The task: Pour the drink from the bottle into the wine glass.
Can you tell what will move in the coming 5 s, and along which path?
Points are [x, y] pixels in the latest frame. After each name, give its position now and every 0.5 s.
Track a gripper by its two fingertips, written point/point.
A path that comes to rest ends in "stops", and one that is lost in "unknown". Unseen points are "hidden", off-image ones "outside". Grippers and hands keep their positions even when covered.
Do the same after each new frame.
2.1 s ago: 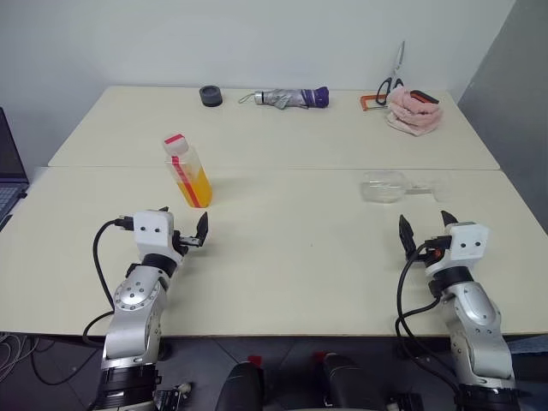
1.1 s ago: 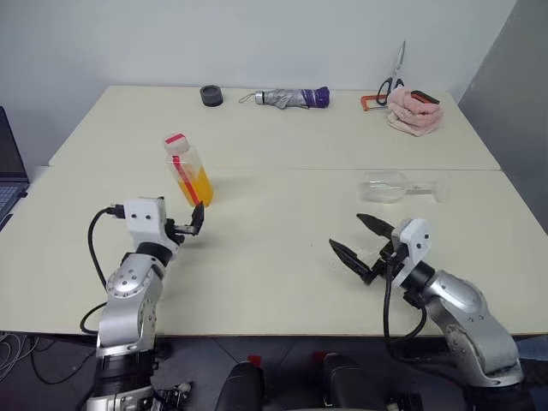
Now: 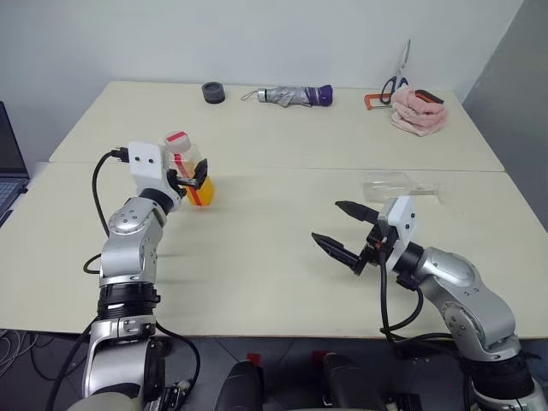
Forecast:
clear bottle of orange drink: [189, 174] [189, 174] [191, 173] [194, 171] [200, 173] [213, 176] [268, 197] [305, 208] [319, 217] [323, 220] [327, 223]
bottle cap with red stripe: [176, 144] [176, 144] [180, 142] [185, 140] [190, 142] [203, 146] [264, 165] [306, 177] [323, 188] [330, 192] [335, 195]
left gripper: [163, 155]/[206, 158] [168, 153]/[212, 156] [174, 150]/[212, 152] [177, 146]/[207, 148] [182, 147]/[212, 149] [197, 148]/[227, 155] [264, 165]/[286, 181] [308, 176]/[324, 199] [327, 187]/[337, 213] [333, 190]/[342, 217] [337, 193]/[347, 221]
right gripper: [311, 233]/[335, 202] [311, 233]/[335, 202] [311, 233]/[335, 202] [311, 232]/[335, 202] [312, 230]/[335, 200] [313, 227]/[337, 197] [328, 223]/[355, 192] [338, 209]/[370, 179] [329, 199]/[359, 170] [322, 194]/[344, 174] [316, 191]/[330, 177]

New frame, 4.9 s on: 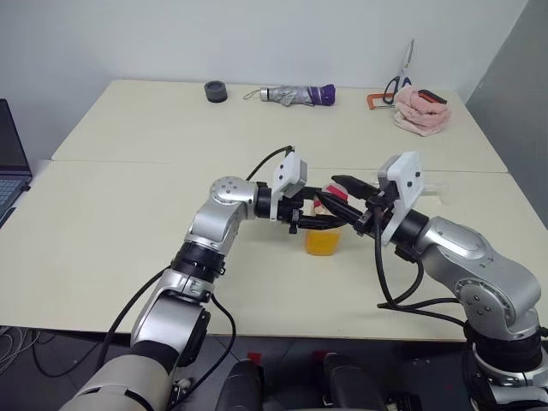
clear bottle of orange drink: [327, 223] [327, 219] [328, 215] [332, 214] [331, 213] [329, 209] [327, 205] [330, 205] [329, 208] stops
bottle cap with red stripe: [335, 195] [334, 192] [334, 187] [338, 187] [337, 186] [333, 181] [330, 176] [334, 176] [333, 180] [331, 184] [334, 184]
left gripper: [337, 193]/[347, 221] [338, 190]/[347, 217] [338, 186]/[348, 213] [342, 185]/[354, 212] [342, 185]/[353, 211] [337, 180]/[348, 207] [335, 176]/[345, 203] [338, 176]/[349, 204] [337, 180]/[347, 207] [337, 184]/[346, 212] [340, 185]/[350, 213]
right gripper: [316, 191]/[331, 177] [322, 197]/[338, 171] [329, 205]/[347, 164] [309, 187]/[347, 163] [316, 182]/[336, 169] [320, 190]/[341, 166] [319, 193]/[344, 163] [309, 181]/[341, 159] [308, 181]/[336, 161] [311, 187]/[328, 168] [321, 193]/[329, 169]

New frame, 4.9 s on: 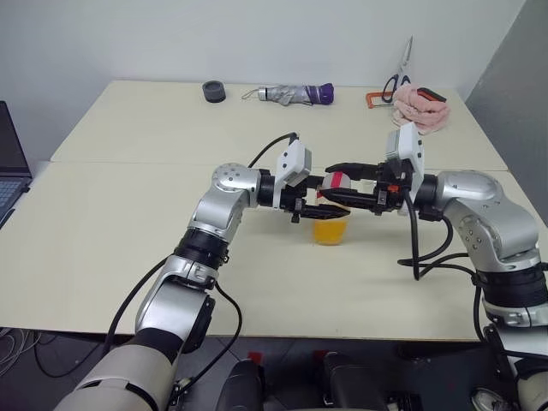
right gripper: [319, 192]/[325, 170] [328, 199]/[345, 164] [315, 190]/[342, 156] [320, 193]/[346, 160] [323, 194]/[349, 162] [325, 195]/[353, 164] [331, 195]/[359, 164] [338, 194]/[367, 164] [343, 208]/[369, 177] [343, 211]/[368, 177] [324, 204]/[345, 171]

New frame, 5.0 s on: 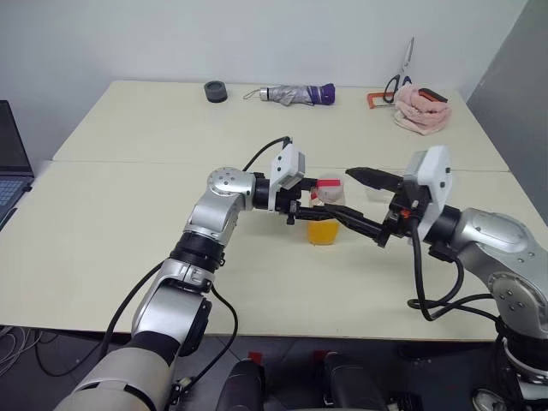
clear bottle of orange drink: [326, 212] [326, 212] [326, 210] [326, 211] [323, 211] [321, 211] [293, 191] [248, 169] [225, 165] [202, 161] [193, 159]
bottle cap with red stripe: [330, 187] [330, 187] [329, 184] [328, 179] [381, 203] [409, 255] hidden [415, 267] hidden hidden hidden
left gripper: [336, 185]/[345, 212] [336, 185]/[345, 212] [335, 184]/[344, 212] [336, 186]/[345, 214] [332, 185]/[342, 212] [330, 184]/[339, 211] [293, 164]/[310, 185] [238, 144]/[265, 158] [210, 143]/[243, 154] [182, 142]/[220, 150] [171, 149]/[211, 155]
right gripper: [324, 204]/[345, 171] [315, 199]/[335, 167] [315, 191]/[330, 170] [314, 185]/[332, 166] [366, 208]/[389, 192] [396, 255]/[425, 241] [368, 250]/[394, 226] [314, 230]/[336, 198] [292, 226]/[313, 193] [269, 222]/[290, 188] [260, 221]/[280, 186]

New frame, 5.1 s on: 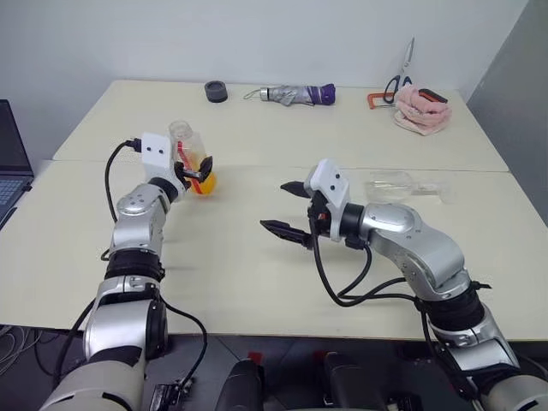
bottle cap with red stripe: hidden hidden hidden [415, 267] [415, 267] [412, 266] [380, 268] [295, 291] stops
clear wine glass: [404, 187] [404, 187] [404, 187] [404, 187] [404, 187] [397, 185] [356, 177] [283, 176] stops
left gripper: [170, 152]/[211, 157] [165, 170]/[206, 174] [219, 182]/[252, 199] [291, 197]/[304, 230] [295, 201]/[307, 235] [293, 202]/[305, 234] [271, 197]/[290, 224] [249, 190]/[271, 217] [233, 188]/[256, 216] [218, 182]/[241, 212] [219, 175]/[243, 207]
right gripper: [259, 221]/[280, 187] [286, 235]/[307, 200] [341, 233]/[368, 200] [412, 212]/[425, 179] [413, 200]/[420, 173] [408, 187]/[409, 171] [362, 178]/[366, 169] [277, 192]/[285, 187] [277, 191]/[285, 187] [276, 190]/[285, 187] [276, 197]/[287, 190]

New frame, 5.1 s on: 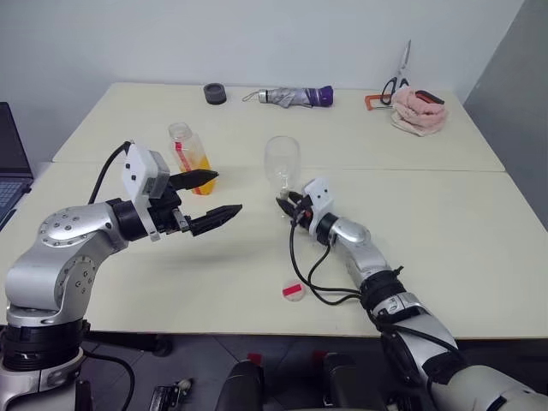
clear bottle of orange drink: [193, 159] [193, 159] [193, 159] [193, 159] [193, 159] [193, 159] [193, 159] [193, 158] [229, 130] [251, 121] [256, 121]
left gripper: [219, 174]/[243, 205] [201, 180]/[229, 204] [181, 188]/[213, 204] [163, 190]/[199, 199] [158, 168]/[193, 176] [165, 153]/[201, 163] [174, 147]/[208, 156] [179, 151]/[204, 157] [215, 125]/[239, 135] [245, 109]/[259, 132] [255, 104]/[260, 131]
right gripper: [276, 198]/[288, 191] [285, 223]/[299, 207] [298, 241]/[314, 216] [308, 256]/[325, 222] [307, 256]/[324, 216] [306, 249]/[324, 209] [305, 248]/[324, 207] [304, 243]/[323, 203] [308, 210]/[335, 173] [311, 190]/[343, 158] [319, 202]/[349, 168]

